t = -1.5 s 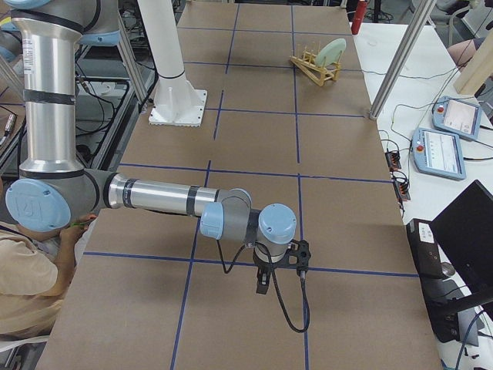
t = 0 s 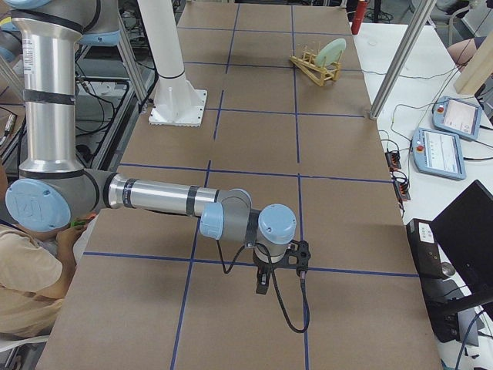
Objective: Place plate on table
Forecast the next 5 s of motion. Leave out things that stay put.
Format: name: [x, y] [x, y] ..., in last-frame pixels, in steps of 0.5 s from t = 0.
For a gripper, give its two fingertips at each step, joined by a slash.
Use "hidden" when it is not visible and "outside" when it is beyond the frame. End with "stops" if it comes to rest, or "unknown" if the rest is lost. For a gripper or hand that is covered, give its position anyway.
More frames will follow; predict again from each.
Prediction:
pale green plate: [330, 52] [330, 52] [330, 52] [330, 52] [330, 52] [330, 52] [331, 47] [331, 36] [308, 50] [279, 72] [263, 81]
right gripper: outside outside outside [330, 32]/[340, 25] [332, 38]/[341, 32] [335, 42]/[341, 38] [338, 36]/[340, 33] [337, 23]/[340, 21] [317, 42]/[319, 39] [291, 73]/[292, 70] [274, 90]/[276, 88]

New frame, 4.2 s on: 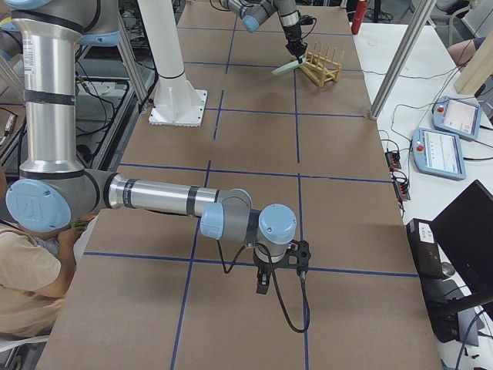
pale green plate: [289, 67] [270, 77] [261, 82] stops
right gripper: [300, 63]/[301, 60] [282, 82]/[283, 80] [271, 93]/[274, 90] [285, 74]/[287, 71] [310, 41]/[311, 38] outside outside outside outside outside outside

